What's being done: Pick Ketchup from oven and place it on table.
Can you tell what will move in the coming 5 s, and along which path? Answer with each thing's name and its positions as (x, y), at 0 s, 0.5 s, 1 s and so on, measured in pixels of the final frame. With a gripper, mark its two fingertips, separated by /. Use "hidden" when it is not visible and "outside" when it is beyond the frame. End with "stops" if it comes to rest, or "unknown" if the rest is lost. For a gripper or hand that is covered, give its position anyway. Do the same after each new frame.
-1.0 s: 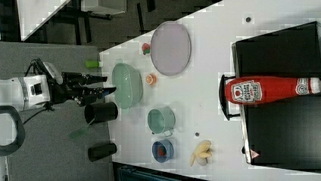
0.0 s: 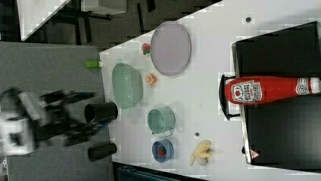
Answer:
red ketchup bottle: (270, 90) (270, 90) (270, 90) (270, 89) (269, 87) (250, 83) (214, 75) (169, 76) (145, 81) (166, 93) (185, 97)
robot gripper: (96, 94)/(111, 120) (169, 85)/(181, 116) (242, 77)/(252, 112) (242, 78)/(253, 108) (243, 79)/(252, 102) (227, 76)/(236, 96) (197, 70)/(206, 91) (160, 77)/(168, 89) (141, 86)/(149, 91) (163, 97)/(170, 102) (183, 102)/(189, 107)

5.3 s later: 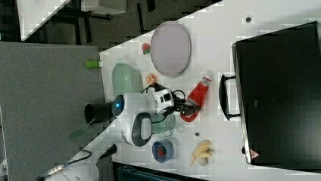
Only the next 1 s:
robot gripper: (194, 103)/(200, 108) (184, 101)/(197, 112) (131, 78)/(145, 94)

